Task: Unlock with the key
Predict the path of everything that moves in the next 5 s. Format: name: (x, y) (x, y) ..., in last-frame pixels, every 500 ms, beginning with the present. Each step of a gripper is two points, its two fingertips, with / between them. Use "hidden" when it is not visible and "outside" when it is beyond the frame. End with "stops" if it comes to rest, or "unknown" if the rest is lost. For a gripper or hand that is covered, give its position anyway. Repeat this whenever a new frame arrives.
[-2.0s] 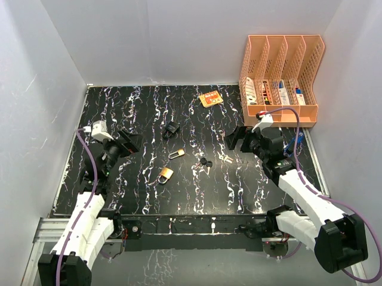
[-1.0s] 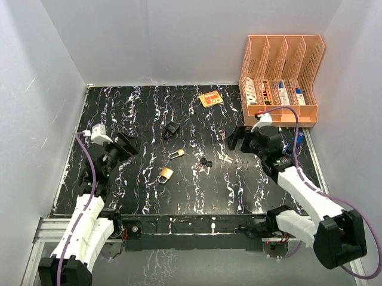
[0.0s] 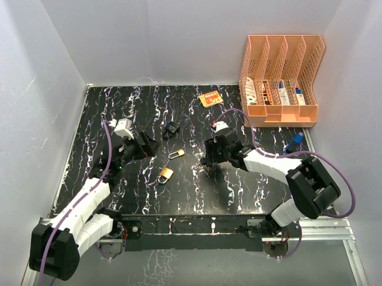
black-headed keys on a ring: (204, 164) (204, 162) (204, 161) (204, 152) (206, 143) (208, 145) (209, 147) (209, 147) (208, 148) (205, 152) (204, 155)
robot's left gripper: (146, 145)/(161, 143) (148, 147)/(164, 145) (149, 146)/(165, 145) (156, 147)/(172, 147) (171, 146)/(186, 151) (182, 149)/(195, 156) (183, 148)/(195, 155) (186, 150)/(197, 159) (194, 150)/(201, 161) (199, 154)/(202, 167) (201, 157)/(202, 165)
robot's right gripper: (207, 157)/(215, 155) (206, 160)/(212, 159) (208, 159)/(208, 159) (208, 146)/(208, 146) (210, 139)/(210, 139) (210, 142)/(210, 142) (211, 143)/(211, 143) (216, 147)/(216, 147) (214, 146)/(214, 146) (209, 152)/(209, 152) (207, 155)/(207, 155)

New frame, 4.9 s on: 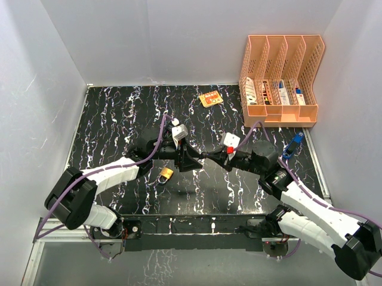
robot's left gripper: (201, 157)/(202, 166) (201, 158)/(202, 163) (201, 162)/(201, 163) (201, 162)/(201, 162) (198, 159)/(198, 159) (198, 160)/(198, 160) (197, 155)/(197, 155) (199, 160)/(199, 160) (200, 158)/(200, 158) stops
robot's right gripper: (207, 155)/(207, 155) (206, 155)/(206, 155) (206, 155)/(206, 155) (207, 154)/(207, 154) (206, 155)/(207, 153) (204, 147)/(212, 142) (202, 145)/(210, 146) (202, 146)/(210, 147) (202, 148)/(208, 149) (203, 150)/(206, 150) (204, 149)/(205, 149)

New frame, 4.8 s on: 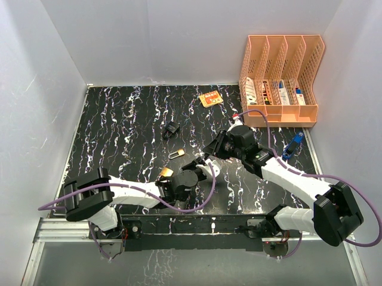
black padlock: (171, 130) (171, 130) (171, 130) (171, 130) (171, 130) (171, 130) (171, 130) (171, 130) (171, 130) (178, 128) (189, 138)
black-headed keys on a ring: (206, 155) (213, 156) (219, 156) (227, 154) (227, 151) stops
robot's left gripper: (202, 158)/(202, 158) (195, 153)/(205, 163) (173, 149)/(191, 158) (169, 141)/(189, 148) (162, 129)/(180, 131) (165, 121)/(181, 125) (164, 127)/(180, 132) (166, 128)/(179, 133) (169, 128)/(177, 131) (170, 131)/(178, 134) (187, 138)/(194, 145)
robot's right gripper: (204, 150)/(205, 150) (206, 150)/(206, 150) (219, 147)/(219, 147) (229, 145)/(229, 145) (229, 143)/(229, 143) stops

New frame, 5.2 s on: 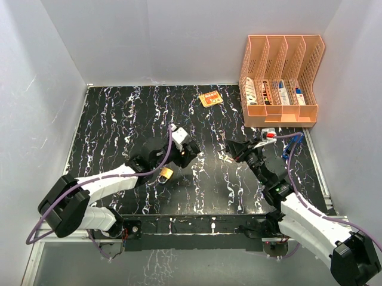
black padlock: (192, 148) (204, 166) (206, 164) (207, 163) (202, 175) (203, 172) (208, 172) (207, 169) (209, 169) (210, 168) (213, 166)
black-headed keys on a ring: (226, 148) (225, 150) (226, 154) (224, 158) (229, 160) (225, 164) (224, 163) stops
robot's left gripper: (190, 145)/(197, 153) (204, 161)/(209, 171) (207, 159)/(212, 170) (208, 158)/(213, 169) (204, 170)/(207, 182) (205, 167)/(208, 178) (209, 165)/(214, 176) (207, 163)/(213, 173) (209, 164)/(215, 174) (210, 161)/(216, 171) (210, 159)/(217, 169)
robot's right gripper: (228, 139)/(228, 139) (225, 141)/(226, 141) (226, 145)/(227, 145) (226, 148)/(227, 148) (230, 151)/(230, 151) (226, 156)/(226, 155) (225, 154)/(225, 153) stops

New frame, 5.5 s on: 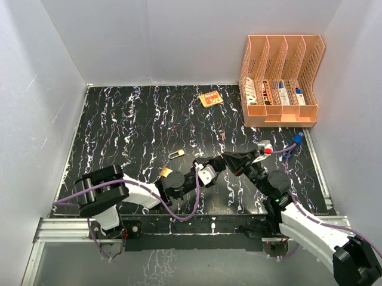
black padlock: (215, 164) (212, 154) (208, 142) (203, 141) (190, 136) (187, 132) (188, 131) (186, 130) (187, 130) (188, 129) (173, 122)
black-headed keys on a ring: (224, 160) (221, 148) (217, 135) (217, 135) hidden (190, 158) (188, 159) (183, 161) (179, 163) (183, 161) (177, 131)
robot's left gripper: (215, 159)/(222, 169) (210, 150)/(218, 158) (205, 137)/(216, 143) (205, 141)/(216, 146) (177, 137)/(189, 138) (183, 135)/(194, 134) (187, 135)/(197, 134) (183, 135)/(193, 133) (183, 135)/(193, 133) (186, 135)/(196, 133) (162, 121)/(172, 119)
robot's right gripper: (223, 153)/(223, 153) (217, 142)/(217, 142) (212, 127)/(213, 127) (209, 130)/(215, 132) (211, 131)/(225, 135) (199, 150)/(212, 151) (193, 151)/(206, 152) (191, 148)/(203, 149) (190, 145)/(203, 147) (189, 146)/(202, 147) (207, 137)/(222, 137)

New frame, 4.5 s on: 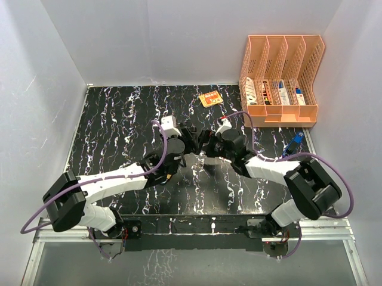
black padlock: (189, 129) (173, 122) (163, 119) (161, 119) (160, 120) (160, 120) hidden hidden hidden hidden (156, 120)
black-headed keys on a ring: (183, 161) (177, 131) (169, 119) (166, 117) (166, 119) (165, 120) hidden hidden hidden hidden hidden
small silver keys: (226, 159) (226, 159) (226, 159) (226, 159) (226, 159) (226, 159) (226, 159) (226, 159) (226, 159) (226, 158) (224, 145)
robot's left gripper: (186, 135)/(196, 133) (162, 121)/(172, 119) (152, 121)/(161, 119) (154, 126)/(162, 124) (155, 128)/(164, 126) (150, 127)/(167, 123) (159, 133)/(177, 131) (160, 144)/(179, 142) (160, 144)/(179, 142) (160, 144)/(179, 142) (171, 145)/(187, 147)
robot's right gripper: (188, 146)/(202, 147) (207, 137)/(222, 137) (210, 140)/(226, 140) (209, 141)/(225, 141) (208, 142)/(224, 142) (208, 142)/(225, 142) (213, 148)/(228, 151) (221, 153)/(228, 155) (224, 154)/(227, 155) (225, 155)/(225, 155) (225, 140)/(225, 140)

